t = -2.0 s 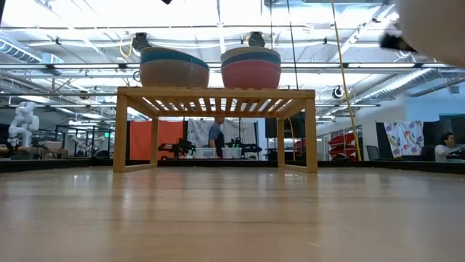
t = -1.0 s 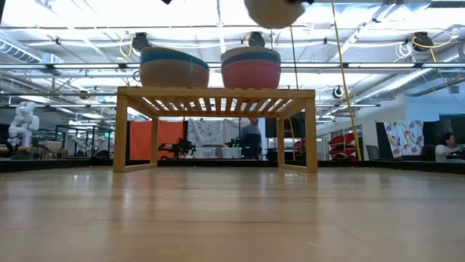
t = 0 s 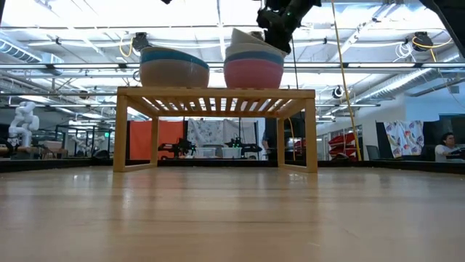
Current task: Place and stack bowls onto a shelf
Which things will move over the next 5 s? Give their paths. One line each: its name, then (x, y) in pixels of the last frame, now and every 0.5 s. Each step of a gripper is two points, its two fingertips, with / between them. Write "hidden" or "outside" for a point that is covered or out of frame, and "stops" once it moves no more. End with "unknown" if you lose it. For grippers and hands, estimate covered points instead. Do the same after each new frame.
robot's left gripper: (167, 2)/outside (167, 2)/outside (167, 2)/outside (167, 2)/outside (167, 2)/outside (168, 1)/outside (216, 12)/(217, 10) (240, 47)/(241, 47) (250, 16)/(252, 16) (267, 9)/(269, 8) (260, 1)/outside
robot's right gripper: (261, 58)/(261, 58) (263, 60)/(263, 60) (258, 55)/(258, 55) (254, 53)/(254, 53) (250, 48)/(249, 49) (254, 28)/(254, 28) outside outside outside (290, 10)/(290, 10) (288, 46)/(286, 47)

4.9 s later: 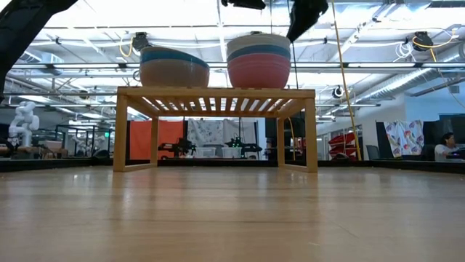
robot's left gripper: (261, 2)/(263, 1) outside outside outside outside outside outside outside outside outside outside
robot's right gripper: (288, 40)/(286, 41) (289, 21)/(287, 22) outside outside outside outside outside outside outside outside outside

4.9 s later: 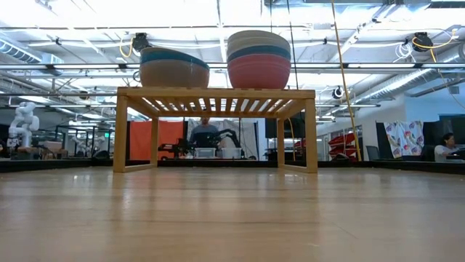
robot's left gripper: outside outside outside outside outside (76, 5)/(75, 2) (101, 35)/(101, 32) (112, 52)/(112, 49) (120, 72)/(120, 70) (122, 82)/(122, 80) (125, 98)/(125, 95)
robot's right gripper: outside outside outside outside/(388, 2) (372, 8)/(372, 11) (362, 23)/(362, 26) (356, 43)/(356, 45) (353, 57)/(353, 59) (351, 66)/(351, 67) (350, 76)/(350, 77) (350, 89)/(350, 90)

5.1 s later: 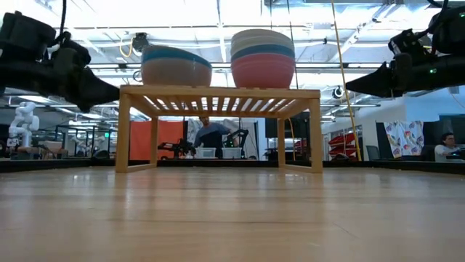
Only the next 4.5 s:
robot's left gripper: (125, 98)/(125, 95) (107, 78)/(101, 73) (72, 61)/(60, 55) (66, 60)/(53, 52) stops
robot's right gripper: (350, 89)/(350, 90) (363, 73)/(357, 77) stops

